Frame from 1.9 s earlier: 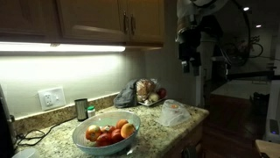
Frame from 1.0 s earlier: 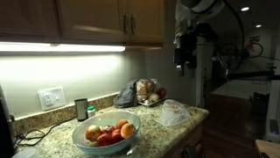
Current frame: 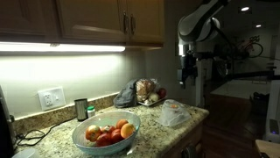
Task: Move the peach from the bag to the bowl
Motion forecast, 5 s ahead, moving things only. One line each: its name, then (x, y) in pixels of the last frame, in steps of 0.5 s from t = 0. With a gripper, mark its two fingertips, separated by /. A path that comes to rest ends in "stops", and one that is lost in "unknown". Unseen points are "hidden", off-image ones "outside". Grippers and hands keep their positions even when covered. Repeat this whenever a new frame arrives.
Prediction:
gripper: (193, 85)/(184, 89) (190, 87)/(181, 91) (189, 89)/(181, 93) (187, 93)/(178, 98) (186, 95)/(177, 100) (183, 98)/(176, 102) (183, 97)/(176, 102) (182, 98)/(175, 103) (179, 102)/(173, 107) stops

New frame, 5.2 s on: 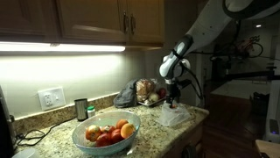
gripper: (178, 103)/(172, 108) (178, 103)/(172, 108) (177, 105)/(173, 108) (176, 103)/(173, 106) (176, 105)/(174, 106) (178, 104)/(173, 108) (178, 101)/(172, 106) (181, 102)/(174, 106) (183, 101)/(176, 106) (184, 102)/(177, 107) (185, 103)/(178, 108)

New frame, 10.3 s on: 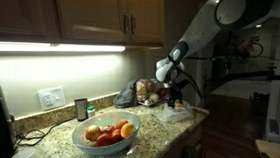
peach: (178, 107) (179, 107) (179, 106) (179, 106) (178, 104) (177, 102) (176, 99) (176, 96) (175, 94) (174, 92) (176, 94)
translucent plastic bag: (176, 112) (176, 112) (176, 112) (176, 112) (174, 111) (173, 110) (173, 109) (173, 108) (172, 107) (171, 105) (171, 108)
gripper: (182, 104)/(175, 111) (183, 105)/(177, 111) (183, 106)/(178, 111) (183, 106)/(178, 111) (182, 104)/(177, 109) (180, 101)/(175, 105) (178, 97)/(173, 101) (178, 95)/(173, 99) (179, 92)/(174, 97) (177, 90)/(172, 94) (177, 90)/(172, 95)

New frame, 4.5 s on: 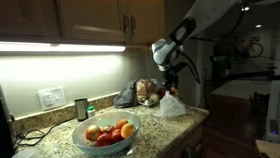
peach: (174, 92) (176, 94) (179, 99) (181, 103) (181, 105) (178, 106) stops
translucent plastic bag: (171, 105) (171, 108) (172, 110) stops
gripper: (177, 90)/(172, 94) (177, 91)/(173, 96) (182, 97)/(178, 102) (185, 100)/(181, 105) (184, 104)/(180, 108) (181, 104)/(177, 109) (180, 101)/(174, 107) stops

